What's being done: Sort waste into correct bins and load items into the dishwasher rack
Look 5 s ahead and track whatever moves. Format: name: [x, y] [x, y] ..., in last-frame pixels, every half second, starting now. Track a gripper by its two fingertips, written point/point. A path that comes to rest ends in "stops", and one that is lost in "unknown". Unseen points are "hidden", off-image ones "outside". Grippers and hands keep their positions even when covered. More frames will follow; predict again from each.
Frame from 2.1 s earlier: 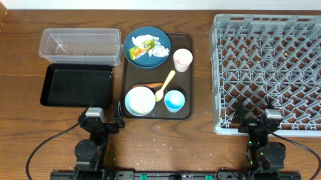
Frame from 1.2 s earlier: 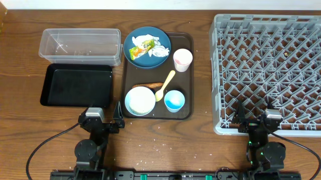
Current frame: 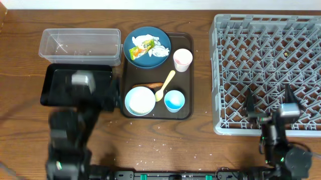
yellow-green snack wrapper: [142, 50] [142, 50] [142, 50] [142, 50] [142, 51] [126, 47] [106, 43] [97, 44] [96, 48] [94, 52] [94, 53]
crumpled white napkin: [150, 46] [150, 46] [150, 46] [150, 47] [150, 48] [131, 43] [109, 37] [97, 39] [91, 44] [85, 50] [84, 51]
robot's left gripper: [90, 75]/[116, 76] [123, 26]/[147, 27] [143, 37]/[162, 41] [143, 44]/[161, 49] [150, 48]/[152, 48] [144, 34]/[145, 34] [100, 26]/[101, 25] [86, 41]/[96, 33] [100, 39]/[115, 32] [145, 71]/[161, 73] [156, 94]/[169, 97]
robot's right gripper: [248, 87]/[284, 84] [241, 59]/[275, 52] [228, 67]/[256, 62] [228, 69]/[256, 64] [228, 70]/[255, 64] stops

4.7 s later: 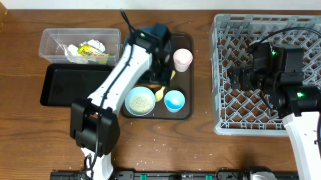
light blue cup: [175, 101] [175, 101] [176, 96] [175, 72] [174, 52] [173, 54] [173, 55] [173, 55] [177, 51] [211, 62] [244, 78]
robot's left gripper: [151, 84]/[166, 88] [163, 96]/[169, 97] [167, 92]/[168, 92] [166, 61]/[166, 60] [166, 57]/[166, 57] [168, 60]/[168, 60] [167, 63]/[167, 62] [168, 64]/[168, 63] [167, 65]/[168, 60] [161, 68]/[166, 63] [139, 70]/[148, 67]
robot's right gripper: [228, 71]/[253, 66] [227, 71]/[253, 66] [223, 66]/[248, 62] [194, 57]/[212, 46] [175, 61]/[182, 49] [171, 63]/[179, 46] [171, 63]/[177, 47] [168, 66]/[173, 52] [172, 60]/[176, 48] [217, 54]/[227, 53] [242, 84]/[258, 87]

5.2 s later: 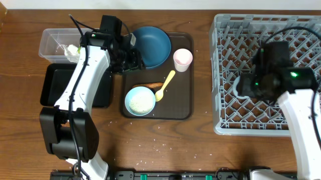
light blue cup: [243, 87] [233, 102] [231, 100] stops
pink cup: [183, 60] [183, 60] [183, 60] [183, 60] [183, 61] [182, 55] [170, 43] [175, 43] [175, 40] [174, 41] [215, 54]
robot's left gripper: [134, 69]/[144, 67] [135, 68]/[144, 67] [152, 49]/[169, 50] [169, 57]/[182, 59] [175, 60]/[176, 60] [170, 50]/[170, 50] [162, 45]/[162, 45] [166, 46]/[167, 46] [166, 46]/[166, 46] [166, 49]/[167, 43] [165, 46]/[166, 40]
robot's right gripper: [237, 88]/[253, 90] [227, 99]/[242, 101] [227, 85]/[254, 90] [232, 77]/[260, 82] [232, 75]/[260, 80] [210, 53]/[233, 53] [179, 49]/[196, 37] [174, 49]/[185, 39] [173, 46]/[182, 36] [174, 46]/[180, 39] [230, 54]/[241, 55]

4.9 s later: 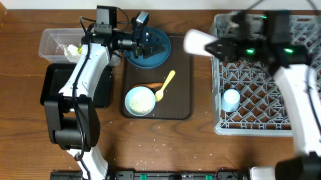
pink cup: [200, 44] [273, 96] [272, 102] [260, 104] [261, 102] stops
dark blue plate: [147, 48] [147, 48] [147, 48] [147, 48] [147, 48] [147, 48] [147, 48] [147, 48] [149, 48] [179, 32] [239, 24]
robot's left gripper: [165, 47]/[166, 40] [163, 45]/[165, 39] [147, 56]/[155, 51] [135, 58]/[145, 54] [138, 56]/[149, 55] [155, 50]/[170, 54] [145, 61]/[160, 62] [113, 60]/[129, 56] [110, 62]/[126, 58] [110, 62]/[126, 57] [110, 59]/[127, 54]
robot's right gripper: [213, 49]/[222, 48] [275, 96]/[291, 103] [269, 95]/[284, 101] [253, 98]/[273, 107] [260, 67]/[287, 78] [252, 54]/[280, 61] [198, 36]/[219, 37] [167, 43]/[179, 45] [168, 55]/[170, 55] [186, 49]/[186, 49] [299, 24]/[299, 24]

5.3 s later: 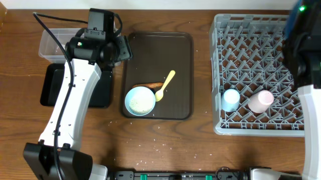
dark blue plate: [300, 26] [308, 27] [312, 29] [301, 35] [292, 42] [289, 45] [287, 46] stops
robot's left gripper: [111, 53]/[127, 49] [108, 51]/[124, 46] [107, 49]/[123, 45] [107, 49]/[123, 44] [107, 49]/[123, 44] [107, 49]/[123, 44] [107, 50]/[123, 45] [107, 50]/[123, 45] [103, 54]/[120, 49] [118, 73]/[136, 70] [148, 93]/[162, 96]
robot's right gripper: outside outside outside outside outside [308, 32]/outside [283, 38]/[310, 27] [249, 23]/[280, 11] [193, 50]/[207, 45] [185, 58]/[201, 56] [201, 54]/[218, 55]

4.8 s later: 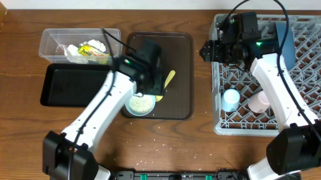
light blue bowl: [140, 101] [140, 101] [139, 101] [129, 99] [89, 84] [81, 80] [80, 75] [79, 73] [84, 76] [106, 76] [133, 75]
white rice: [141, 103] [141, 103] [140, 104] [129, 102] [89, 89] [79, 95] [83, 96] stops
robot's left gripper: [144, 87]/[161, 89] [147, 101]/[159, 103] [148, 107]/[155, 108] [146, 102]/[147, 102] [97, 76]/[97, 76] [79, 72]/[79, 72] [75, 68]/[75, 67] [76, 67]/[76, 67] [78, 68]/[78, 67] [94, 60]/[93, 60] [159, 88]/[159, 88]
robot's right gripper: [201, 52]/[217, 54] [202, 55]/[218, 57] [204, 56]/[220, 58] [205, 56]/[221, 58] [205, 56]/[222, 58] [205, 56]/[222, 58] [205, 56]/[222, 58] [205, 57]/[222, 59] stops

